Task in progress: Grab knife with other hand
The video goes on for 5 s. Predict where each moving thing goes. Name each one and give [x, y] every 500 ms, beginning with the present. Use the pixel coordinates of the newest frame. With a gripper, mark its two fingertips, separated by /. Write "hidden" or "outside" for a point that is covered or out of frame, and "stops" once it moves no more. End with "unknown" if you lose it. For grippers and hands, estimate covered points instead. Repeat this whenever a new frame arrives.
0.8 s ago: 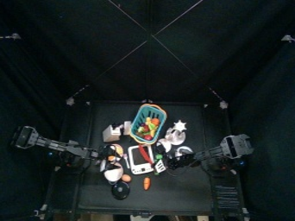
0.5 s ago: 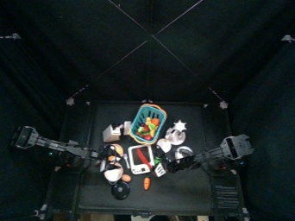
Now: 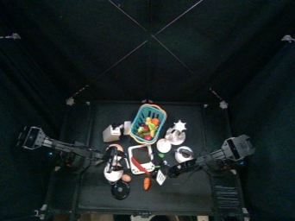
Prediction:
robot's left gripper: [128, 158]/[125, 169] [134, 158]/[132, 169] [135, 161]/[134, 167] [135, 161]/[134, 167] [135, 160]/[134, 167] [135, 160]/[134, 167] [135, 161]/[134, 166] [134, 163]/[134, 164] stops
robot's right gripper: [149, 176]/[150, 175] [150, 177]/[150, 176] [150, 177]/[151, 176] [152, 175]/[153, 174] [154, 169]/[154, 168] [155, 168]/[155, 167] [155, 168]/[155, 167] [155, 167]/[156, 161] [157, 164]/[159, 156] [156, 159]/[159, 152] [160, 160]/[165, 152]

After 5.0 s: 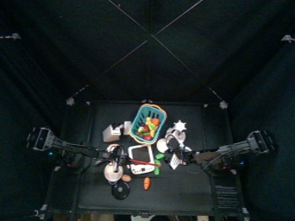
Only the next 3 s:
robot's left gripper: [133, 163]/[133, 164] [132, 163]/[132, 165] [132, 164]/[132, 166] [134, 165]/[133, 166] [135, 163]/[133, 169] stops
robot's right gripper: [161, 160]/[165, 152] [162, 173]/[162, 163] [158, 173]/[158, 163] [157, 170]/[157, 165] [158, 168]/[158, 166] stops

